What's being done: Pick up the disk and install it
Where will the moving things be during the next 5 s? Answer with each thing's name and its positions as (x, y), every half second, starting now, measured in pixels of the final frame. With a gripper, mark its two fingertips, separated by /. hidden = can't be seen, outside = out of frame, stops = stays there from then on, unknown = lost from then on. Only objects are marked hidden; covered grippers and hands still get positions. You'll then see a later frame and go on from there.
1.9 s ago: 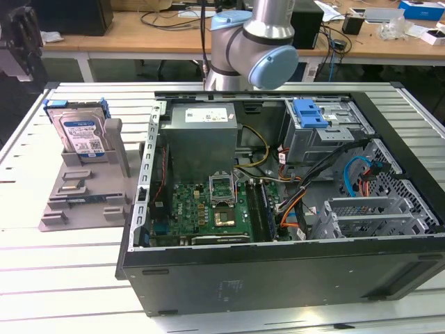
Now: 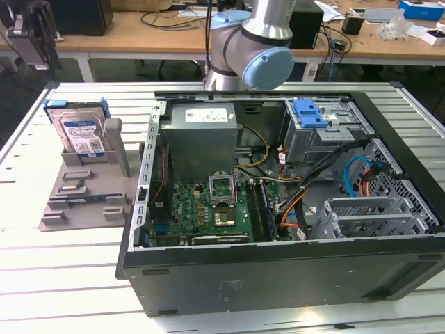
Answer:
gripper: (54, 68)/(49, 80) (56, 72)/(52, 83) (57, 78)/(53, 89) (58, 87)/(53, 98) (60, 92)/(55, 104) (62, 94)/(58, 106) (64, 97)/(60, 109) (66, 101)/(62, 113) (72, 115)/(69, 127) stops

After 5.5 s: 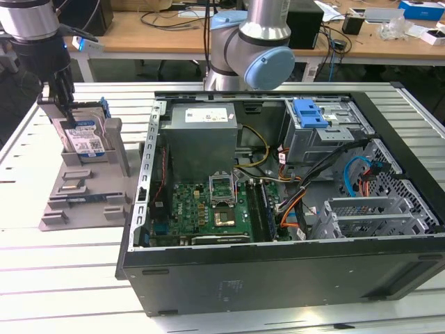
gripper: (72, 119)/(70, 127) (72, 119)/(70, 127) (72, 119)/(70, 127) (72, 119)/(70, 127) (72, 118)/(70, 127) (71, 116)/(69, 124) (70, 114)/(68, 122) (68, 109)/(66, 118) stops

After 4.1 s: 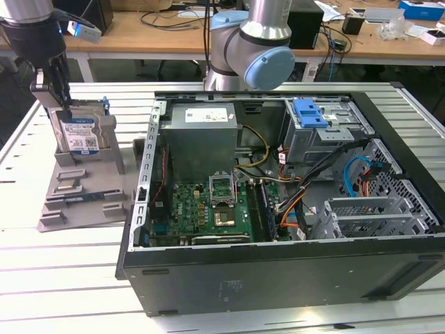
hard disk in blue caddy: (79, 129) (77, 129) (76, 129) (75, 130) (74, 130) (74, 130) (74, 130) (74, 130) (74, 130) (70, 123) (67, 116)
gripper: (68, 109)/(66, 117) (68, 109)/(65, 118) (69, 109)/(66, 120) (69, 113)/(66, 123) (67, 114)/(64, 125) (66, 115)/(63, 126) (66, 116)/(64, 125) (66, 116)/(64, 125) (66, 116)/(63, 124) (62, 107)/(59, 115) (58, 99)/(56, 108)

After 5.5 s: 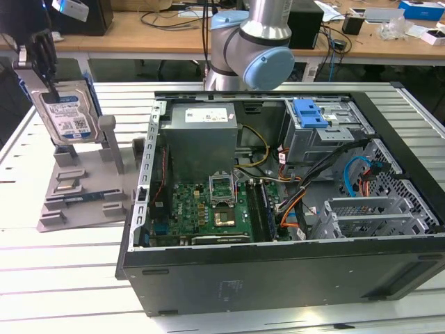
hard disk in blue caddy: (65, 111) (63, 106) (60, 101) (59, 96) (57, 91) (55, 85) (53, 80) (50, 72) (47, 66) (44, 57) (40, 48)
gripper: (55, 93)/(53, 101) (53, 87)/(50, 95) (51, 83)/(48, 91) (49, 78)/(46, 86) (47, 74)/(44, 82) (44, 67)/(41, 75) (41, 60)/(38, 67) (38, 52)/(34, 59) (35, 45)/(31, 52) (30, 35)/(26, 42) (26, 25)/(21, 32)

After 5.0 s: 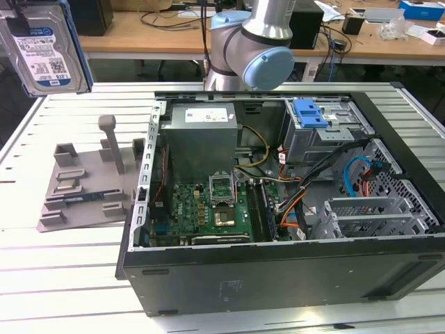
hard disk in blue caddy: (40, 48) (35, 36) (31, 26) (27, 16) (24, 7) (21, 6) (19, 8) (16, 9) (14, 10) (11, 12) (8, 15)
gripper: (26, 25)/(21, 32) (21, 14)/(16, 21) (16, 2)/(10, 8) outside outside outside outside outside outside outside outside

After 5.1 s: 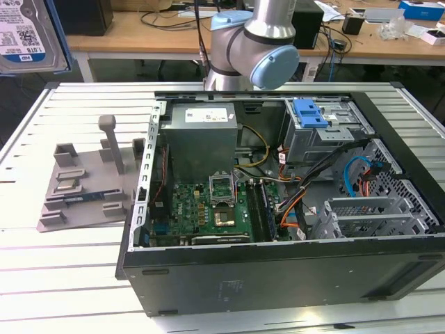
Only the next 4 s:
hard disk in blue caddy: (7, 15) (4, 17) (2, 20) (1, 23) (0, 27) (0, 31) (0, 36) (0, 42) (0, 48)

